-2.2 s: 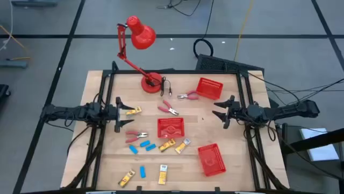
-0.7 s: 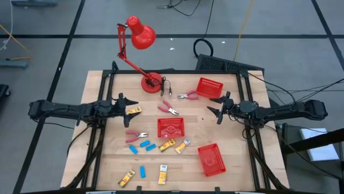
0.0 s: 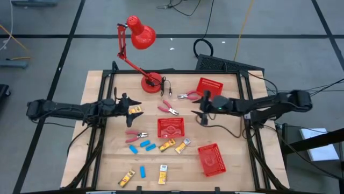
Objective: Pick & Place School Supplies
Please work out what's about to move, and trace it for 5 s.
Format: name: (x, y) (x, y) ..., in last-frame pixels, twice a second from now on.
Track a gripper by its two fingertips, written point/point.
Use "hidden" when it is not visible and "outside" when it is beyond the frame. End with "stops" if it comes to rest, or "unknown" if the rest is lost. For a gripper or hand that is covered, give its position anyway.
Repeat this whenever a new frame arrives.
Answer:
pink-handled pliers: (189, 96) (189, 96) (189, 96) (189, 96) (189, 96) (189, 96) (188, 95) (185, 96) (182, 97) (178, 102) (170, 122)
robot's right gripper: (190, 110)/(191, 102) (189, 104)/(189, 97) (189, 103)/(190, 96) (188, 103)/(188, 96) (190, 102)/(191, 95) (191, 100)/(193, 93) (189, 104)/(191, 98) (190, 103)/(190, 101) (182, 104)/(182, 103) (180, 109)/(180, 108) (177, 125)/(177, 124)

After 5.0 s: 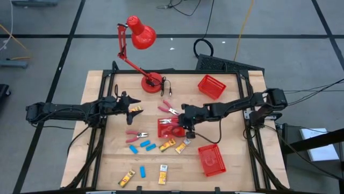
pink-handled pliers: (168, 109) (168, 109) (168, 109) (168, 109) (168, 109) (168, 109) (168, 109) (168, 109) (167, 106) (167, 98) (173, 99)
robot's left gripper: (141, 102)/(144, 111) (141, 102)/(144, 110) (141, 102)/(144, 111) (141, 102)/(144, 111) (141, 102)/(144, 111) (144, 101)/(147, 109) (158, 102)/(159, 111) (162, 104)/(162, 113) (164, 107)/(164, 110) (164, 100)/(164, 102) (170, 103)/(170, 105)
robot's right gripper: (177, 125)/(177, 124) (175, 129)/(175, 128) (177, 129)/(177, 128) (178, 128)/(177, 123) (171, 115)/(171, 107) (171, 100)/(172, 93) (180, 102)/(181, 94) (193, 101)/(194, 93) (193, 103)/(195, 95) (190, 104)/(192, 97) (181, 106)/(183, 98)

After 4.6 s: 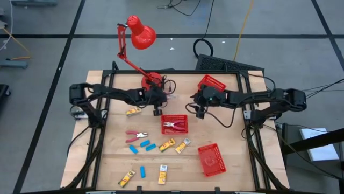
pink-handled pliers: (167, 96) (174, 100) (175, 103) (176, 105) (176, 109) (177, 116) (175, 121) (173, 123) stops
robot's left gripper: (164, 99)/(165, 101) (171, 104)/(171, 105) (174, 107)/(174, 108) (174, 109)/(174, 110) (175, 111)/(175, 112) (175, 117)/(174, 122) (168, 113)/(168, 121) (155, 108)/(157, 116) (153, 108)/(156, 116) (141, 120)/(143, 128) (130, 124)/(133, 132)
robot's right gripper: (188, 105)/(190, 98) (181, 106)/(183, 98) (180, 107)/(182, 99) (179, 109)/(179, 104) (179, 112)/(179, 109) (179, 120)/(179, 117) (178, 126)/(178, 122) (178, 125)/(178, 122) (177, 127)/(178, 118) (176, 130)/(176, 120) (177, 133)/(177, 123)

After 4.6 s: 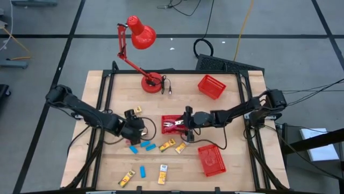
pink-handled pliers: (137, 136) (137, 136) (137, 136) (137, 136) (137, 135) (137, 134) (143, 129) (156, 124) (170, 125) (175, 124) (175, 124)
robot's left gripper: (140, 122)/(141, 130) (128, 125)/(131, 132) (127, 123)/(130, 130) (129, 123)/(132, 134) (130, 127)/(132, 136) (133, 133)/(133, 134) (137, 127)/(137, 128) (151, 118)/(151, 119) (168, 117)/(168, 119) (172, 119)/(171, 120) (173, 112)/(171, 121)
robot's right gripper: (176, 130)/(176, 120) (177, 133)/(177, 123) (177, 133)/(177, 123) (177, 133)/(177, 124) (178, 134)/(177, 124) (178, 134)/(177, 125) (178, 134)/(177, 125) (188, 122)/(189, 112) (197, 118)/(199, 108) stops

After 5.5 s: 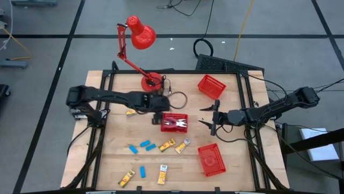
small yellow packet: (134, 111) (134, 111) (134, 111) (134, 111) hidden hidden hidden hidden (185, 101) (187, 100) (190, 100)
robot's left gripper: (163, 101)/(163, 112) (135, 106)/(138, 114) (130, 106)/(135, 114) (130, 110)/(135, 116) (137, 111)/(138, 113) (147, 101)/(148, 103) (165, 97)/(165, 100) (179, 101)/(179, 103) (185, 98)/(185, 101) (187, 98)/(187, 100) (189, 99)/(189, 101)
robot's right gripper: (198, 120)/(200, 110) (198, 121)/(200, 111) (198, 121)/(200, 111) (198, 121)/(200, 111) (198, 121)/(199, 111) (194, 118)/(195, 108) (192, 111)/(193, 102) (192, 110)/(193, 102) (192, 105)/(194, 98) (191, 103)/(192, 96) (190, 101)/(191, 96)

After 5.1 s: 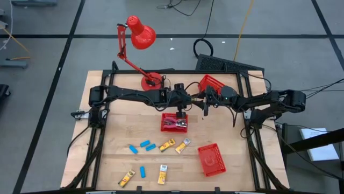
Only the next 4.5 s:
small yellow packet: (190, 100) (191, 99) (192, 98) (193, 96) (203, 91) (212, 86) (215, 85) (213, 89) stops
robot's left gripper: (190, 98)/(190, 101) (191, 98)/(191, 101) (192, 98)/(192, 100) (190, 91)/(191, 100) (179, 89)/(180, 98) (161, 87)/(165, 95) (147, 87)/(152, 96) (145, 89)/(149, 98) (146, 97)/(149, 106) (152, 119)/(154, 128)
robot's right gripper: (190, 101)/(191, 96) (191, 101)/(191, 97) (191, 100)/(191, 98) (192, 96)/(192, 94) (200, 86)/(201, 84) (212, 83)/(214, 82) (212, 86)/(214, 85) (209, 87)/(215, 84) (203, 89)/(208, 83) (193, 107)/(196, 98)

